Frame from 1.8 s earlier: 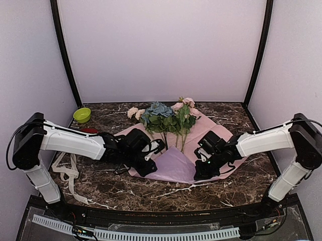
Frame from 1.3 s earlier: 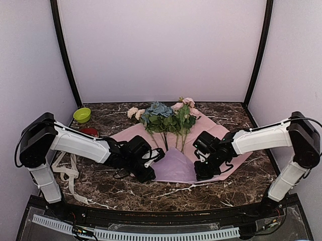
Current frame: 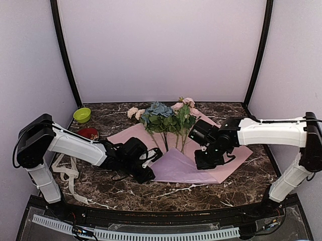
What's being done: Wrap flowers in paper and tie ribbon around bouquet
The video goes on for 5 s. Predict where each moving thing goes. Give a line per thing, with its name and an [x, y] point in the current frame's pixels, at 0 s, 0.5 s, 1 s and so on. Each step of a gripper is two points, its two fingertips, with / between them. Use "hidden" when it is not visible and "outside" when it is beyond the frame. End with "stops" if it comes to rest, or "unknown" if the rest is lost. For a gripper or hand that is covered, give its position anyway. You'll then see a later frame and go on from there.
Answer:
pink and purple wrapping paper: [180, 151] [180, 151] [180, 151] [180, 151] [181, 151] [181, 151] [181, 151] [182, 151] [183, 151] [187, 150] [191, 150]
robot's left gripper: [150, 176]/[153, 178] [156, 174]/[159, 178] [170, 172]/[173, 176] [167, 176]/[170, 179] [156, 162]/[161, 166] [111, 168]/[121, 165] [121, 167]/[129, 162] [126, 166]/[130, 163] [133, 160]/[133, 160] [149, 153]/[149, 153] [151, 152]/[151, 152]
robot's right gripper: [202, 167]/[202, 166] [202, 180]/[202, 180] [202, 179]/[202, 179] [179, 168]/[179, 168] [177, 175]/[177, 175] [174, 174]/[174, 174] [156, 171]/[157, 171] [156, 175]/[157, 175] [156, 174]/[156, 174] [155, 174]/[156, 174] [171, 174]/[171, 174]

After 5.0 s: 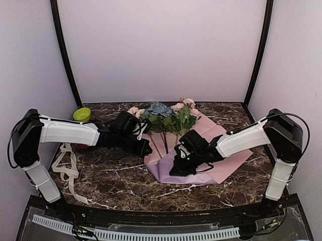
pink and purple wrapping paper: [191, 150] [193, 150] [195, 150] [196, 151] stops
robot's left gripper: [151, 151]/[151, 152] [168, 152]/[168, 152] [170, 155]/[170, 155] [177, 153]/[177, 153] [183, 159]/[183, 159] [182, 159]/[182, 159] [182, 159]/[182, 159] [181, 149]/[187, 153] [151, 131]/[158, 135] [145, 130]/[152, 131] [143, 139]/[152, 143]
robot's right gripper: [171, 174]/[171, 174] [168, 173]/[169, 173] [179, 169]/[180, 169] [185, 174]/[185, 174] [185, 173]/[185, 174] [184, 165]/[190, 167] [177, 169]/[183, 171] [181, 173]/[181, 173] [184, 175]/[184, 176] [185, 177]/[186, 177] [175, 171]/[176, 171]

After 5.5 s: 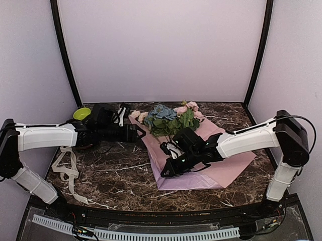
robot's left gripper: [133, 134]/[145, 133] [129, 147]/[143, 144] [132, 152]/[145, 150] [138, 152]/[138, 152] [129, 156]/[129, 156] [136, 146]/[136, 146] [132, 156]/[132, 156] [133, 154]/[133, 154] [153, 143]/[153, 143] [158, 144]/[158, 144] [162, 141]/[163, 141]
robot's right gripper: [162, 176]/[162, 176] [158, 178]/[158, 178] [156, 178]/[157, 178] [153, 179]/[160, 177] [159, 171]/[161, 171] [159, 172]/[159, 172] [154, 167]/[154, 167] [155, 163]/[155, 163] [155, 162]/[155, 162] [161, 152]/[161, 152] [184, 170]/[185, 170]

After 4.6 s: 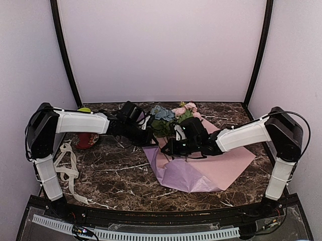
pink rose stems: [186, 125] [186, 125] [189, 125] [191, 125] stops
robot's left gripper: [157, 144]/[158, 144] [164, 141]/[165, 141] [184, 149]/[184, 149] [185, 155]/[185, 155] [185, 155]/[185, 155] [185, 153]/[186, 153] [180, 140]/[188, 143] [169, 140]/[176, 143] [169, 151]/[175, 155] stops
robot's right gripper: [162, 151]/[162, 151] [185, 174]/[185, 174] [182, 179]/[183, 179] [189, 163]/[193, 164] [178, 165]/[187, 169] [185, 179]/[186, 179] [188, 185]/[189, 185] [189, 186]/[190, 186] [191, 184]/[194, 185] [187, 170]/[191, 170] [178, 190]/[179, 190]

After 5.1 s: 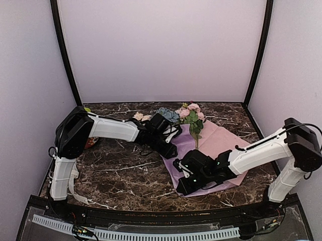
pink and purple wrapping paper: [203, 157] [203, 157] [203, 157] [201, 157] [199, 157] [199, 157] stops
blue hydrangea stems: [171, 127] [171, 127] [170, 127] [168, 127] [164, 127] stops
robot's left gripper: [169, 150]/[176, 155] [169, 149]/[175, 155] [169, 150]/[176, 155] [161, 145]/[168, 150] [130, 127]/[138, 130] [164, 147]/[168, 151] [154, 162]/[157, 166] [151, 162]/[154, 166] [160, 174]/[162, 176] [152, 177]/[153, 180] [169, 190]/[169, 193]
robot's right gripper: [177, 191]/[178, 191] [184, 202]/[185, 201] [183, 183]/[184, 182] [185, 188]/[185, 188] [181, 188]/[181, 188] [180, 188]/[180, 188] [179, 188]/[179, 188] [178, 188]/[178, 188] [177, 189]/[177, 188] [177, 189]/[177, 189] [174, 191]/[175, 191]

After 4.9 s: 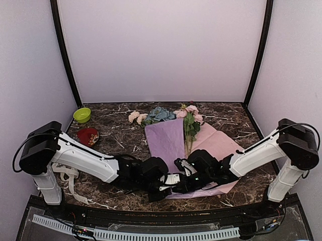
robot's left gripper: [169, 190]/[170, 193] [167, 194]/[168, 196] [168, 194]/[168, 197] [172, 193]/[173, 197] [175, 162]/[177, 164] [179, 170]/[180, 172] [179, 171]/[181, 173] stops
robot's right gripper: [174, 191]/[175, 191] [187, 193]/[187, 193] [182, 181]/[183, 181] [181, 184]/[181, 184] [181, 184]/[181, 184] [188, 174]/[189, 174] [252, 138]/[267, 151] [247, 152]/[257, 162] [238, 152]/[247, 161] [222, 163]/[233, 173] [211, 181]/[219, 193]

